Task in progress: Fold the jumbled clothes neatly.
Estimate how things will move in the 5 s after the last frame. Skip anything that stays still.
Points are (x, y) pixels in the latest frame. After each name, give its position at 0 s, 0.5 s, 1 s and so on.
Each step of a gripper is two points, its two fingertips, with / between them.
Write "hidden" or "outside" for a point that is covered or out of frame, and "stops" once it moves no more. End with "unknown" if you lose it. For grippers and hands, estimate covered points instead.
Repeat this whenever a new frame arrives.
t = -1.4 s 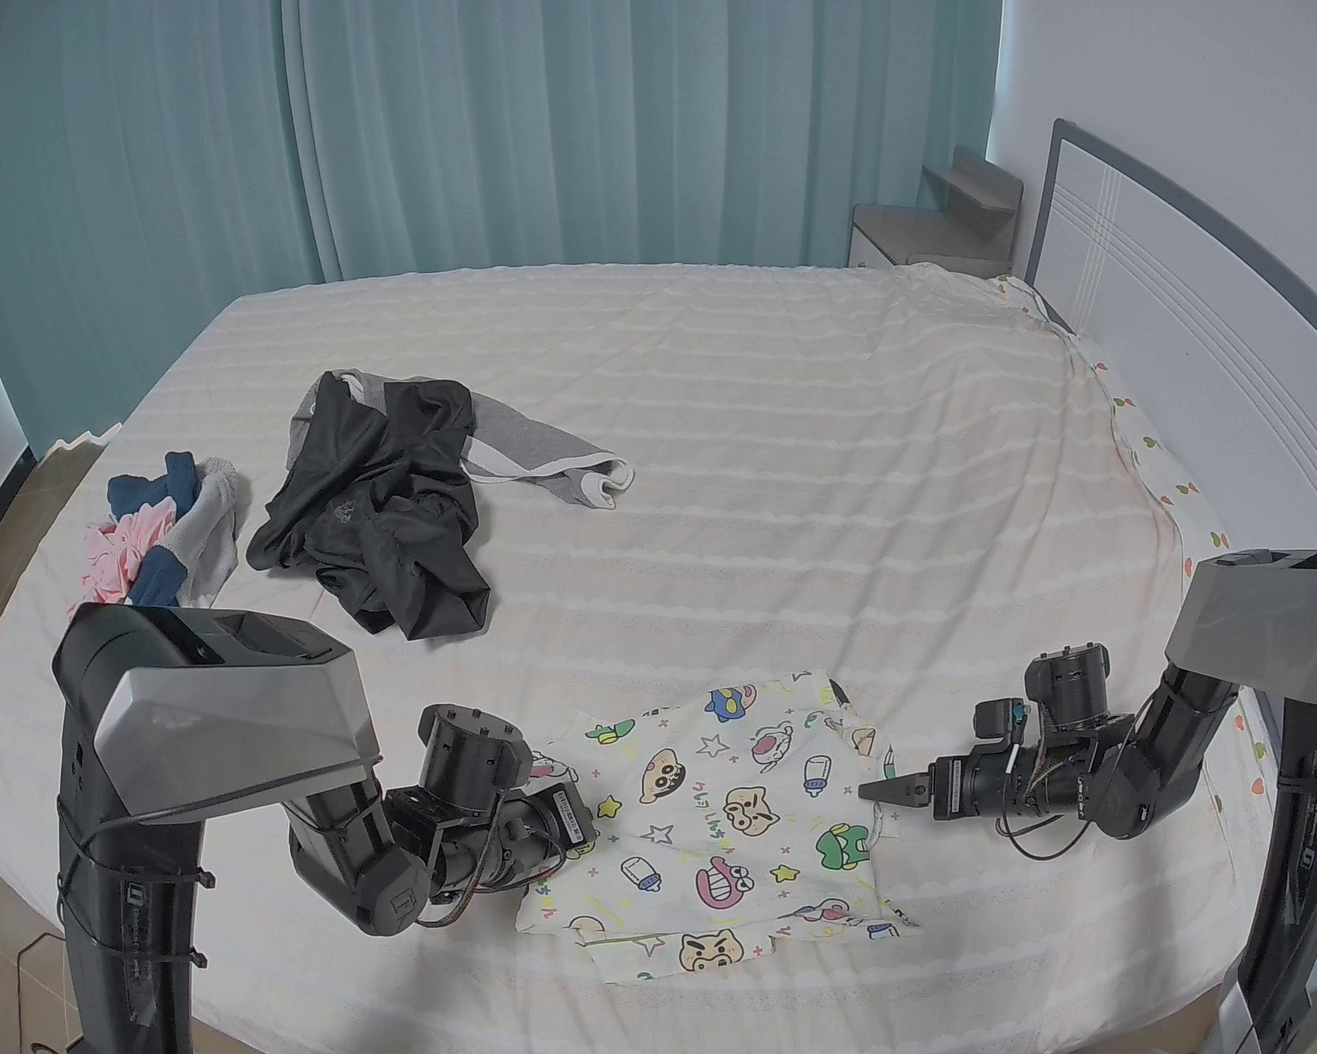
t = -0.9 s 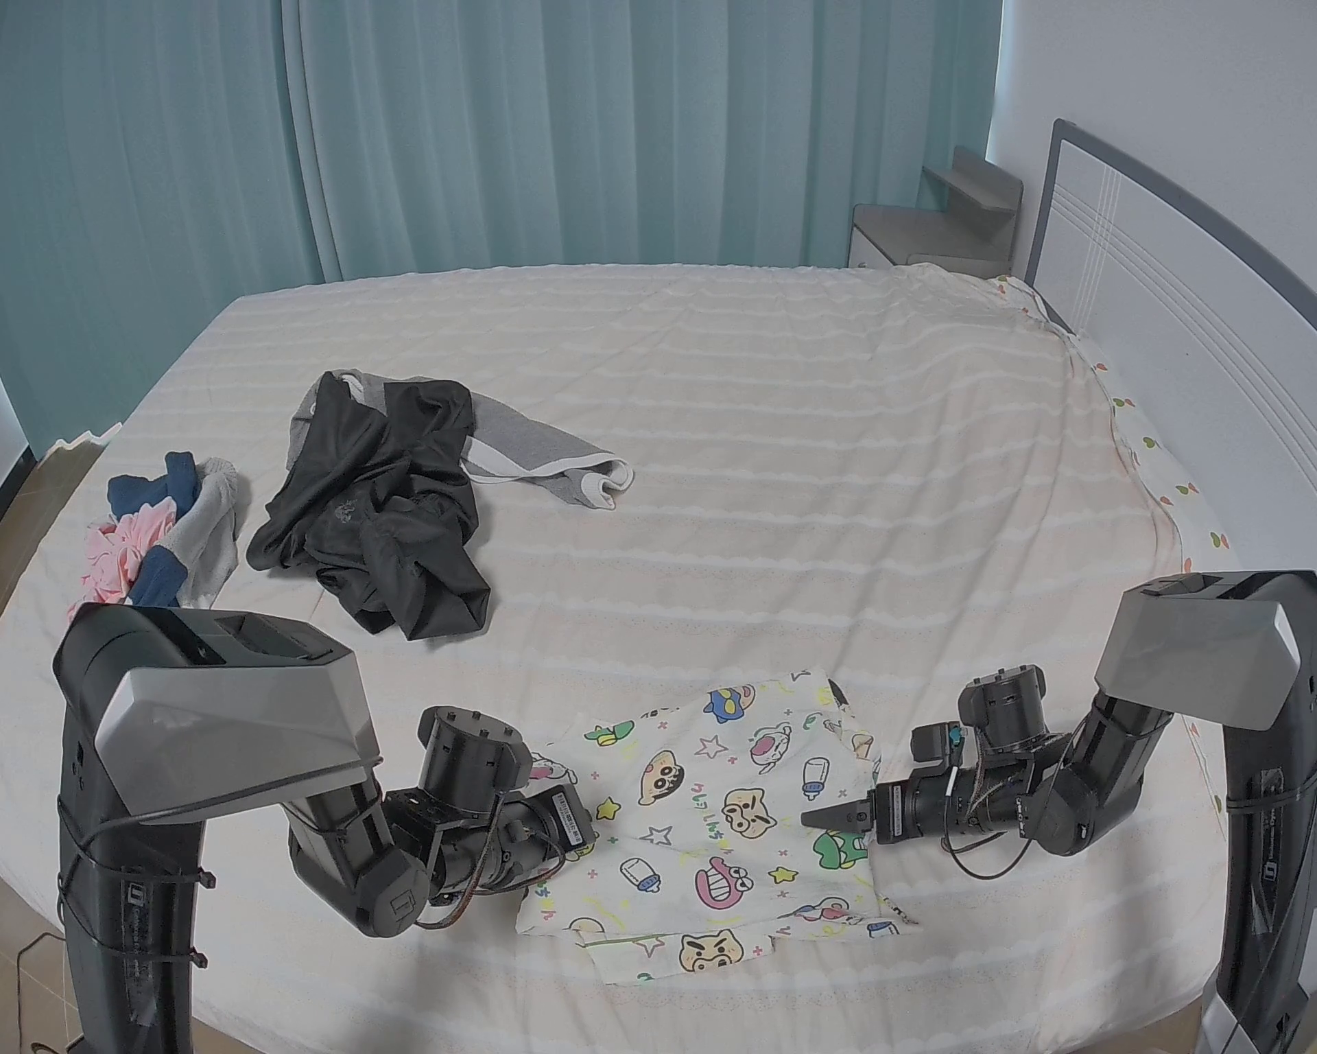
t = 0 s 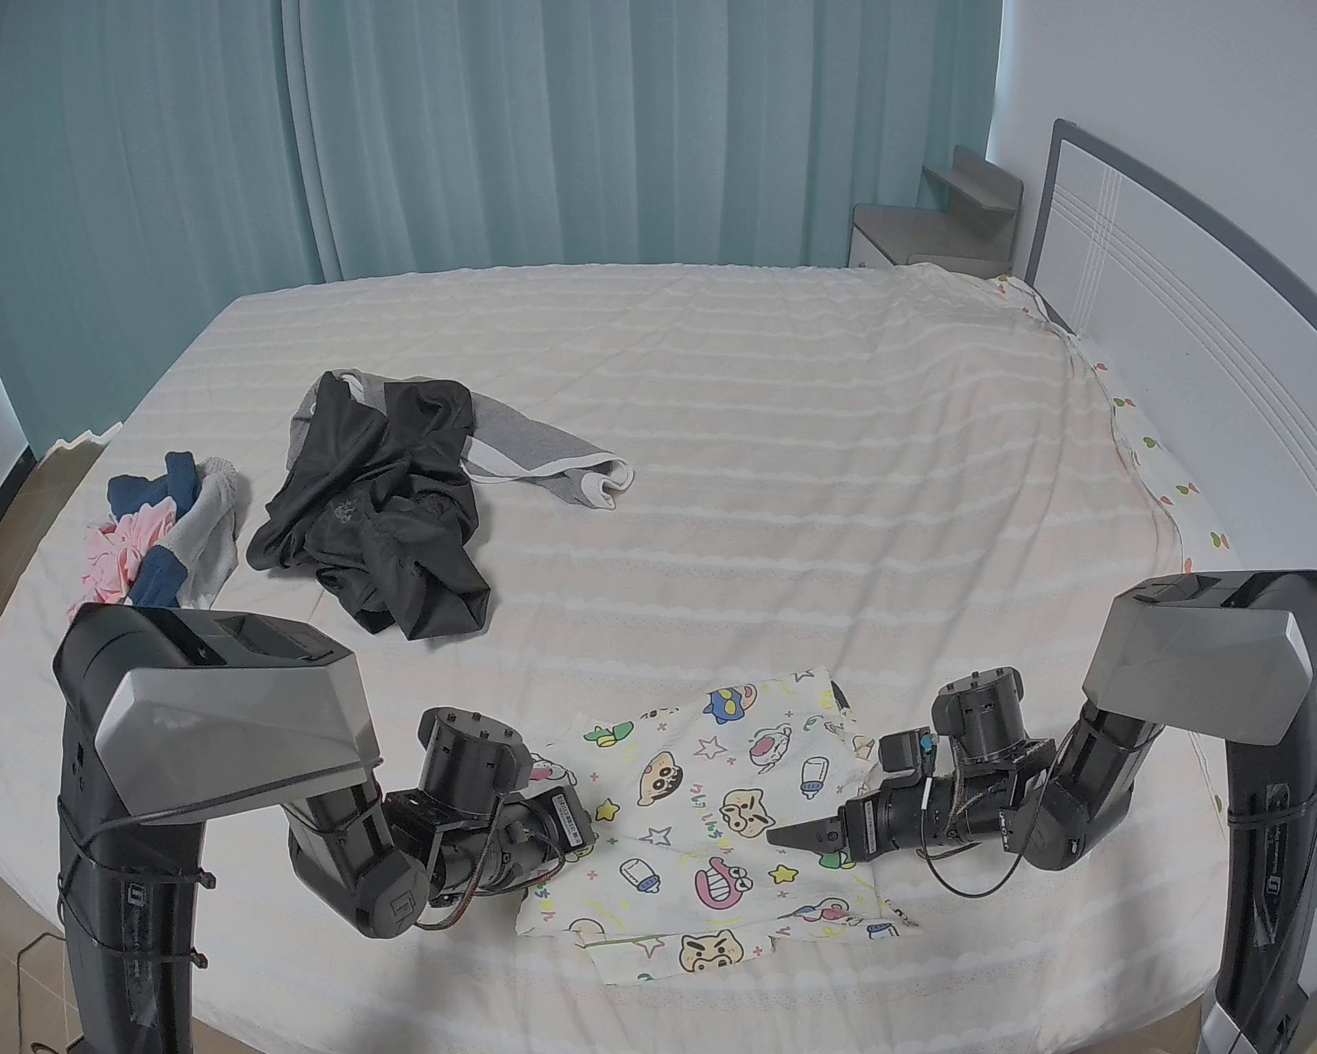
white cartoon-print garment: (710, 832) (705, 839) (700, 846) (691, 852) (685, 850) (671, 852) (643, 851) (626, 853) (627, 860) stops
robot's left gripper: (578, 816)/(584, 813) (590, 814)/(597, 811) (581, 808)/(588, 806) (552, 808)/(559, 805) (542, 801)/(549, 798) (517, 800)/(524, 797) (480, 795)/(487, 792) (463, 796)/(469, 793) (459, 809)/(473, 802) (394, 815)/(471, 778) (302, 729)/(378, 680)
robot's right gripper: (768, 824)/(830, 802) (799, 812)/(806, 810) (786, 807)/(790, 805) (760, 810)/(764, 808) (760, 814)/(764, 812) (754, 819)/(759, 817) (722, 824)/(727, 822) (707, 823)/(712, 821) (704, 830)/(715, 826) (727, 825)/(804, 800) (909, 691)/(992, 682)

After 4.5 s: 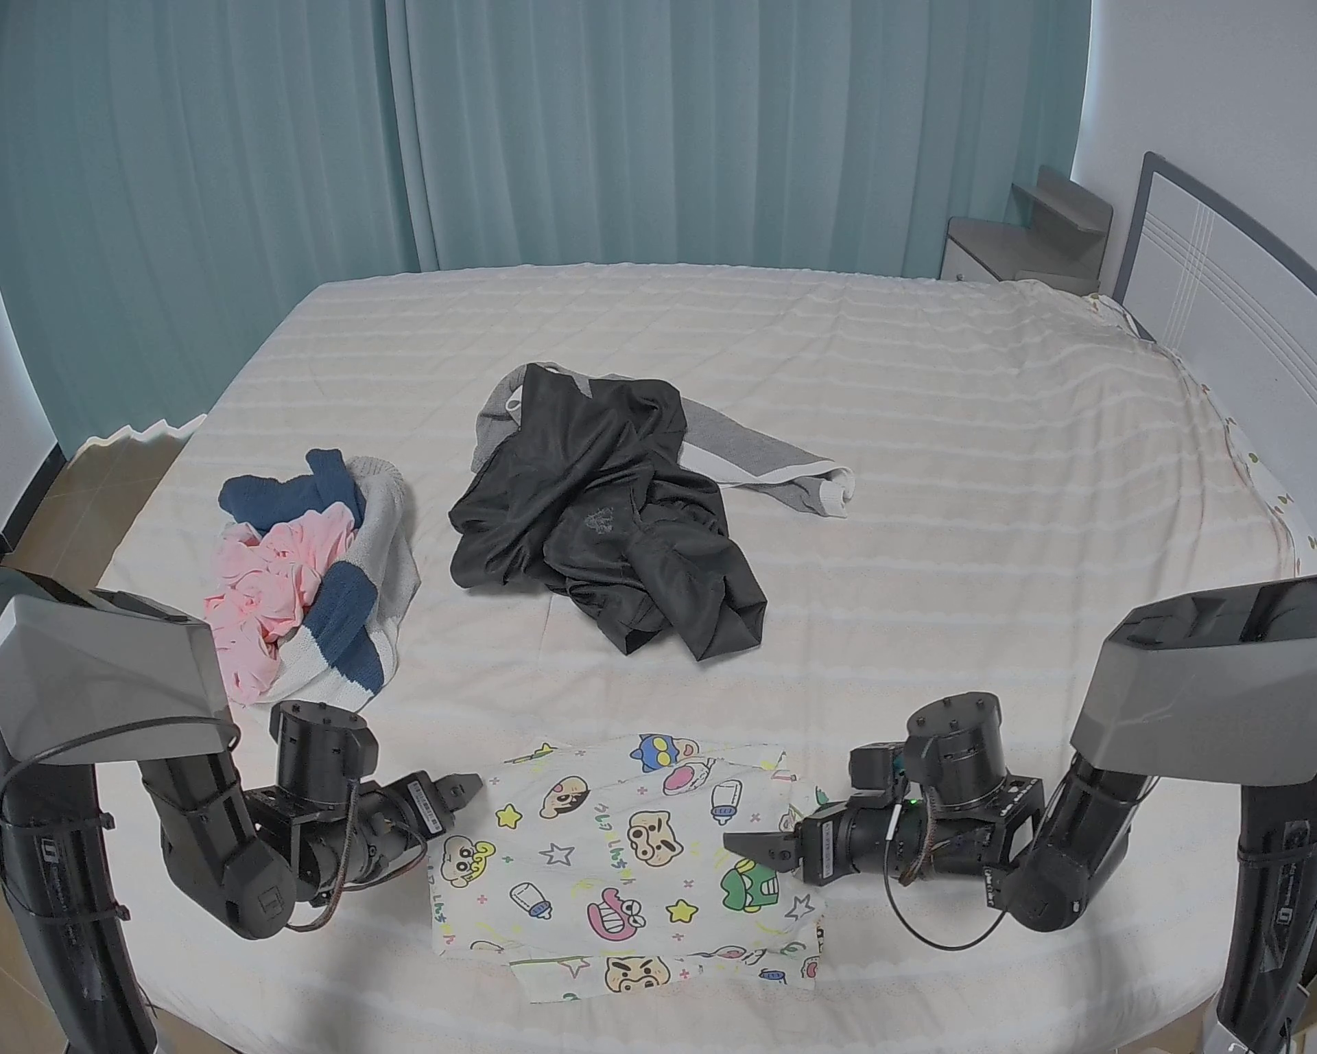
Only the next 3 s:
robot's left gripper: (394, 815)/(471, 778) (302, 729)/(378, 680) (149, 762)/(219, 716) (41, 830)/(99, 819) (89, 881)/(184, 951) (69, 883)/(162, 931) (65, 887)/(158, 930)
robot's right gripper: (727, 825)/(804, 800) (909, 691)/(992, 682) (1132, 685)/(1206, 686) (1232, 821)/(1295, 785) (1202, 924)/(1282, 847) (1230, 894)/(1309, 835) (1219, 905)/(1296, 842)

